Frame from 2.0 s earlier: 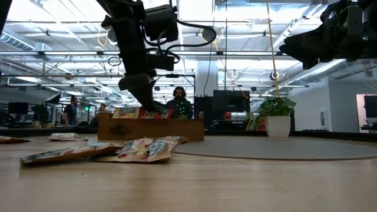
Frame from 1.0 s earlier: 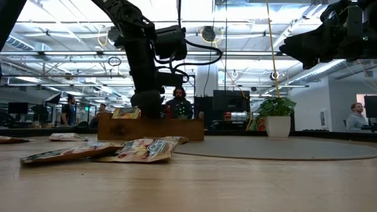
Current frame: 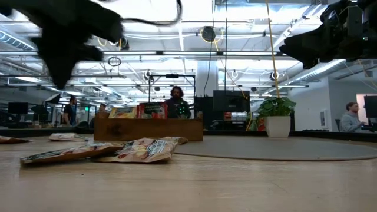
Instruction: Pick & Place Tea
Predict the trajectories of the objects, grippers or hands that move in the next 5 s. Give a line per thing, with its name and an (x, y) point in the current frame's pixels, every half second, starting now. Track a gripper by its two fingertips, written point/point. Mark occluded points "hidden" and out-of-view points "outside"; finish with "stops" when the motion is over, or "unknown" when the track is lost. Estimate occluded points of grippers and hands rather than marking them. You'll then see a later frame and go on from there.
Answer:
red tea packet: hidden hidden hidden hidden (110, 78) (133, 96) (149, 110) (151, 112) (153, 110) stops
robot's left gripper: (60, 92)/(58, 91) outside outside outside (12, 108)/(11, 108) (147, 97)/(147, 98) (157, 108)/(157, 109) (155, 111)/(155, 115) (160, 102)/(161, 112) (161, 105)/(163, 114) (161, 100)/(162, 111)

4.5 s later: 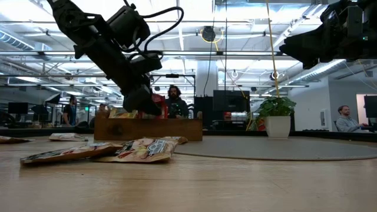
red tea packet: (153, 107) (152, 108) (152, 110) (143, 123) (132, 138) (138, 138) (143, 137) (146, 136) (137, 104) (143, 85) (149, 93)
tan tea packet: (168, 140) (168, 140) (168, 140) (168, 140) (168, 140) (173, 140) (177, 140) (181, 140) stops
robot's left gripper: (161, 105)/(163, 114) (161, 100)/(162, 111) (166, 90)/(167, 102) (171, 81)/(173, 93) (161, 97)/(163, 107) (126, 135)/(123, 142) (134, 156)/(135, 164) (132, 161)/(131, 162) (120, 127)/(120, 127) (150, 69)/(150, 69) (149, 104)/(149, 104)

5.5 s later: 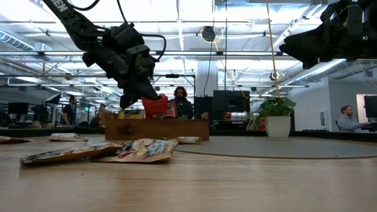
red tea packet: (161, 115) (161, 115) (160, 115) (160, 115) (160, 115) (160, 115) (160, 115) (162, 115) (166, 115) (172, 115) (176, 116)
red tea packet: (155, 106) (143, 126) (132, 138) (128, 136) (129, 135) (123, 140) (123, 140) (123, 140) (123, 140) (120, 140) (117, 140)
wooden box: (157, 129) (157, 129) (157, 129) (157, 129) (157, 129) (157, 129) (157, 129) (159, 129) (164, 128) (173, 128) (178, 128)
yellow tea packet: (131, 119) (131, 119) (131, 119) (131, 119) (131, 119) (131, 119) (131, 119) (134, 117) (137, 116) (141, 115) (143, 115)
robot's left gripper: (159, 101)/(160, 100) (158, 107)/(162, 97) (143, 119)/(136, 118) (125, 121)/(118, 128) (129, 139)/(124, 144) (137, 117)/(136, 116) (130, 134)/(131, 132) (125, 145)/(124, 142) (121, 141)/(120, 138) (119, 131)/(118, 128) (111, 136)/(114, 124)

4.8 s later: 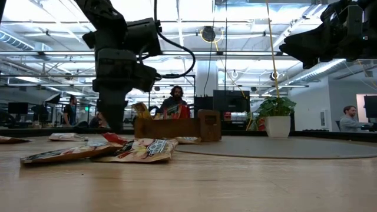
red tea packet: (119, 140) (115, 140) (111, 140) (119, 130) (157, 93) (168, 76) (167, 90) (177, 110) (175, 111) (175, 110) (181, 105)
yellow tea packet: (143, 115) (143, 115) (143, 115) (143, 115) (143, 115) (143, 115) (145, 117) (148, 121) hidden hidden (150, 121)
robot's left gripper: (116, 133)/(118, 126) (109, 141)/(115, 133) (107, 145)/(109, 137) (111, 146)/(111, 146) (157, 79)/(157, 79) (158, 79)/(159, 79) (168, 97)/(168, 97) (173, 113)/(173, 113) (170, 117)/(170, 117) (169, 115)/(171, 117) (173, 105)/(176, 107)

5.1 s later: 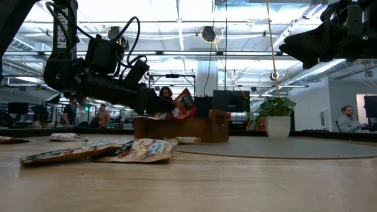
red tea packet: (183, 104) (179, 108) (177, 110) (176, 110) (177, 110) (180, 112) (179, 112) (176, 111) stops
robot's left gripper: (174, 103)/(177, 105) (169, 106)/(174, 107) (170, 99)/(177, 101) (172, 89)/(178, 91) (181, 106)/(181, 106) (177, 123)/(177, 123) (179, 114)/(179, 115) (179, 103)/(180, 104) (174, 111)/(175, 112) (180, 101)/(181, 102) (165, 110)/(165, 111)

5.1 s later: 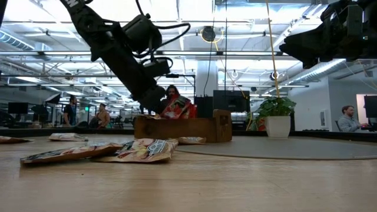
robot's left gripper: (166, 113)/(166, 113) (168, 110)/(169, 111) (170, 113)/(171, 114) (167, 109)/(167, 110) (167, 102)/(167, 102) (173, 117)/(173, 118) (175, 111)/(176, 112) (177, 121)/(177, 121) (177, 117)/(177, 118) (162, 106)/(162, 108) (137, 107)/(132, 117)

